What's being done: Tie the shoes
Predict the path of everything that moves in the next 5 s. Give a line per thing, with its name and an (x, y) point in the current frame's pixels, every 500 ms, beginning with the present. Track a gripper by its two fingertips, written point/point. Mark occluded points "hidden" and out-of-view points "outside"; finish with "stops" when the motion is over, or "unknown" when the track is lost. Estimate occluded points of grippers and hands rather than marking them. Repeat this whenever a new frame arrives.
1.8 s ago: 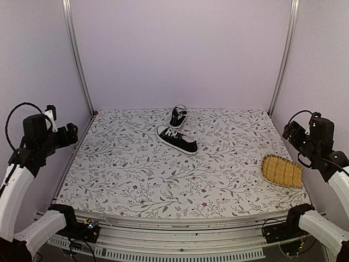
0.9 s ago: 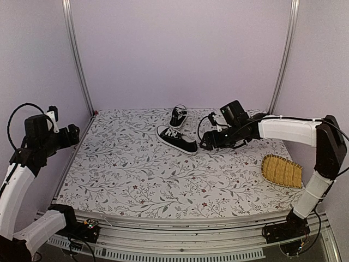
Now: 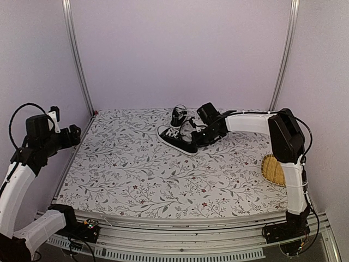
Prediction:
black sneaker with white laces: (177, 140) (183, 165) (182, 174) (182, 175) (182, 175) (182, 175) (182, 175) (182, 177) (183, 178) (183, 178) (182, 181)
robot's left gripper: (61, 135)/(80, 130) (67, 136)/(85, 132) (106, 146)/(121, 142) (149, 159)/(162, 158) (160, 161)/(172, 159) (158, 165)/(170, 163) (155, 164)/(167, 162) (166, 163)/(178, 163) (186, 156)/(196, 159) (186, 163)/(190, 165) (179, 152)/(179, 152)
robot's right gripper: (191, 146)/(192, 146) (200, 174)/(202, 174) (179, 183)/(194, 184) (195, 147)/(207, 152) (188, 158)/(199, 165) (187, 156)/(194, 161) (186, 159)/(186, 159) (193, 179)/(193, 179) (201, 184)/(201, 184) (200, 183)/(201, 184) (205, 179)/(205, 179)

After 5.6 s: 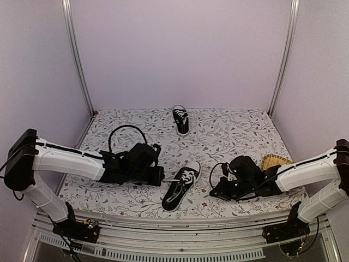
black sneaker with white laces: (182, 186) (182, 186) (182, 186) (182, 186) (181, 187) (182, 189) (184, 191) (184, 192) (184, 193) (184, 193) (187, 193)
robot's left gripper: (163, 177)/(163, 177) (154, 172)/(167, 173) (172, 160)/(183, 165) (175, 156)/(184, 159) (178, 163)/(183, 164) (178, 167)/(182, 168) (176, 184)/(181, 186) (170, 173)/(178, 174) (164, 187)/(175, 185) (171, 193)/(180, 191) (180, 190)/(184, 189)
robot's right gripper: (210, 193)/(211, 193) (212, 180)/(222, 184) (211, 181)/(222, 184) (209, 185)/(219, 189) (208, 185)/(218, 189) (208, 184)/(218, 188) (203, 179)/(212, 180) (204, 189)/(215, 188) (203, 191)/(213, 189) (204, 192)/(209, 190) (228, 173)/(229, 173)

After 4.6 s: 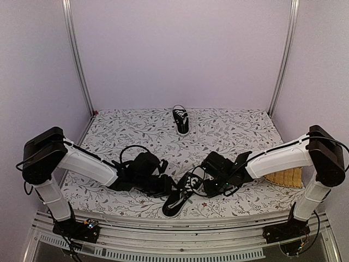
black sneaker with white laces: (184, 193) (188, 194) (191, 194) (191, 194) (191, 194) (191, 194) (191, 194) (190, 194) (189, 194) (184, 194) (183, 194)
robot's left gripper: (172, 192)/(180, 190) (181, 191)/(186, 190) (179, 168)/(191, 169) (183, 165)/(191, 169) (175, 170)/(183, 173) (178, 175)/(180, 176) (173, 167)/(173, 167) (173, 166)/(173, 166) (174, 165)/(174, 165) (167, 164)/(167, 164) (156, 165)/(156, 165)
robot's right gripper: (208, 191)/(210, 190) (234, 168)/(234, 168) (229, 172)/(232, 172) (225, 177)/(229, 178) (224, 176)/(228, 178) (221, 177)/(225, 178) (214, 184)/(223, 185) (216, 188)/(223, 188) (211, 183)/(218, 182) (201, 183)/(205, 181) (202, 184)/(210, 183)

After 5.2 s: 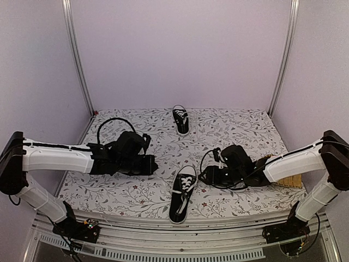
black sneaker with white laces: (183, 194) (183, 194) (184, 194) (185, 193) (185, 193) (191, 192) (196, 191) stops
robot's left gripper: (156, 167)/(156, 167) (159, 166)/(159, 166) (158, 164)/(158, 164) (162, 165)/(162, 165) (184, 164)/(184, 164) (189, 171)/(189, 171) (192, 172)/(192, 172) (191, 174)/(195, 176) (193, 176)/(197, 178) (192, 174)/(197, 176) (194, 174)/(195, 174)
robot's right gripper: (199, 177)/(209, 179) (196, 177)/(200, 178) (196, 158)/(196, 158) (200, 178)/(201, 178) (210, 175)/(210, 175) (196, 154)/(197, 154) (187, 158)/(187, 158) (188, 156)/(188, 156) (188, 158)/(188, 159) (185, 157)/(185, 157) (184, 158)/(184, 158)

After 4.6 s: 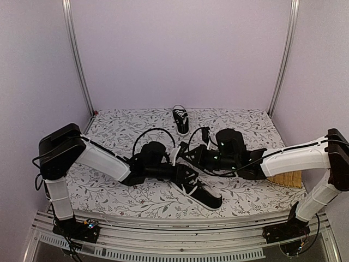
black sneaker with white laces: (196, 191) (196, 190) (194, 191) (188, 195) (182, 200) (181, 201) (181, 201) (181, 201) (182, 202) (185, 204) (186, 205)
robot's left gripper: (193, 173)/(198, 175) (194, 175)/(194, 175) (188, 178)/(188, 178) (186, 187)/(186, 187) (183, 189)/(183, 189) (183, 191)/(183, 191) (184, 194)/(184, 194) (184, 195)/(185, 195) (185, 195)/(185, 195) (185, 192)/(185, 192) (189, 190)/(189, 190)
robot's right gripper: (183, 156)/(184, 156) (185, 158)/(185, 158) (186, 160)/(187, 160) (175, 160)/(176, 159) (176, 166)/(186, 163) (196, 186)/(203, 179) (191, 195)/(195, 183) (186, 194)/(190, 182) (182, 196)/(185, 186) (186, 195)/(186, 195) (192, 197)/(192, 197)

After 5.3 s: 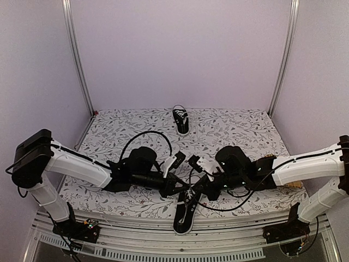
black sneaker with white laces: (188, 205) (197, 204) (201, 201) stops
robot's left gripper: (188, 187)/(188, 187) (200, 186)/(200, 186) (200, 185)/(200, 185) (199, 188)/(199, 188) (197, 190)/(197, 190) (195, 188)/(195, 188) (189, 188)/(194, 189) (184, 193)/(189, 195) (188, 191)/(188, 191) (193, 191)/(193, 191) (197, 189)/(197, 189)
robot's right gripper: (193, 188)/(193, 188) (208, 184)/(208, 183) (209, 183)/(210, 183) (204, 189)/(205, 189) (197, 193)/(197, 193) (195, 193)/(195, 193) (196, 190)/(196, 190) (196, 188)/(196, 188) (195, 190)/(195, 190) (188, 195)/(189, 194) (188, 198)/(188, 198)

